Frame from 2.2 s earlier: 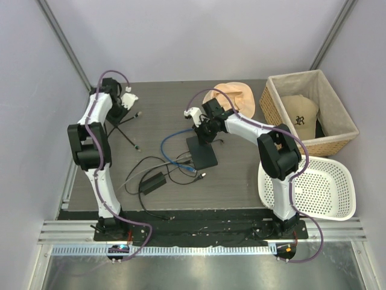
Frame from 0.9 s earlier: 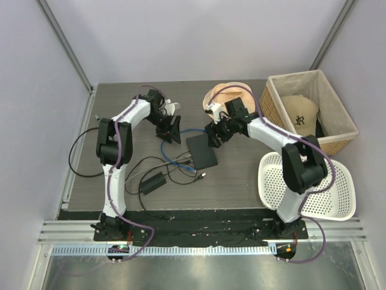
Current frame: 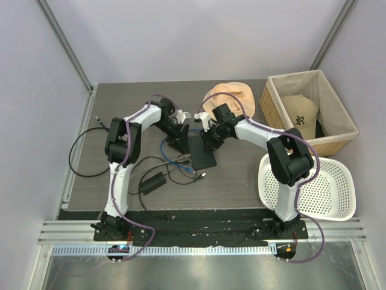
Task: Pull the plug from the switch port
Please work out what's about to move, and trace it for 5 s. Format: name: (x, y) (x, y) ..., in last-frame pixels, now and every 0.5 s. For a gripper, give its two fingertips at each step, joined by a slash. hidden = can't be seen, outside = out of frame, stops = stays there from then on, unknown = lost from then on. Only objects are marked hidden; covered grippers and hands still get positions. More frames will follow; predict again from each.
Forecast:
blue ethernet cable: (177, 149) (177, 149) (177, 150) (180, 150) (180, 151) (181, 150) (180, 148) (176, 141) (157, 118) (124, 121) (108, 131)
grey ethernet cable: (152, 169) (152, 169) (152, 169) (153, 169) (154, 168) (155, 168) (155, 168) (155, 161) (141, 133) (124, 120) (121, 123)
robot's left gripper: (184, 152)/(189, 152) (184, 157)/(188, 156) (187, 157)/(189, 157) (189, 156)/(189, 156) (190, 154)/(190, 154) (189, 155)/(189, 155) (188, 151)/(188, 151) (182, 147)/(183, 147) (155, 98)/(155, 98) (135, 72)/(135, 72) (130, 90)/(142, 94)

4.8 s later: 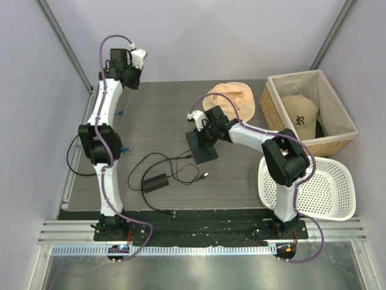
grey ethernet cable: (122, 119) (118, 131) (115, 135) stops
robot's left gripper: (136, 84)/(138, 84) (137, 87)/(152, 88) (175, 131)/(180, 131) (188, 134)/(188, 133) (182, 122)/(187, 122) (183, 141)/(188, 140) (187, 147)/(191, 146) (189, 151)/(193, 150) (189, 152)/(193, 151) (187, 144)/(191, 145) (190, 153)/(195, 153)
robot's right gripper: (201, 145)/(201, 145) (201, 145)/(201, 145) (204, 146)/(204, 146) (210, 149)/(210, 149) (212, 150)/(212, 150) stops

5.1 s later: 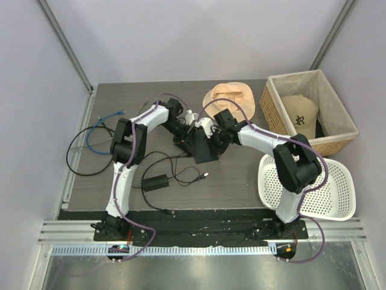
robot's left gripper: (190, 153)/(195, 154) (190, 158)/(194, 158) (190, 158)/(194, 158) (190, 158)/(193, 158) (190, 158)/(193, 158) (192, 157)/(194, 157) (193, 156)/(195, 156) (195, 153)/(197, 153) (194, 153)/(196, 153) (193, 154)/(195, 153) (189, 145)/(190, 145)
robot's right gripper: (212, 153)/(212, 153) (212, 153)/(212, 153) (212, 153)/(212, 153) (212, 153)/(212, 153) (212, 153)/(212, 153) (212, 153)/(212, 153) (212, 152)/(212, 152) (206, 148)/(206, 148) (204, 147)/(204, 147) stops

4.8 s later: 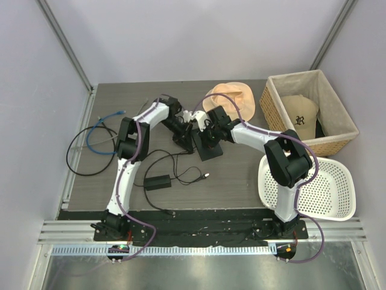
short black ethernet cable: (160, 181) (153, 173) (149, 170) (149, 170) (149, 170) (145, 170) (126, 153) (115, 129) (116, 132) stops
black power adapter with cord: (157, 182) (157, 177) (157, 173) stops
robot's left gripper: (191, 151)/(192, 150) (175, 124)/(176, 124) (139, 111)/(139, 111) (125, 136)/(132, 138) (137, 152)/(145, 153) (139, 157)/(139, 157) (109, 147)/(109, 147) (105, 114)/(108, 115) (109, 104)/(122, 108) (150, 114)/(162, 119) (153, 122)/(165, 125)
robot's right gripper: (204, 146)/(204, 146) (203, 146)/(203, 146) (203, 146)/(203, 146) (203, 146)/(203, 145) (202, 145)/(202, 145) (202, 145)/(202, 145) (201, 145)/(201, 145) (201, 145)/(201, 145) (198, 149)/(210, 135) (202, 153)/(216, 141) (216, 149)/(231, 141)

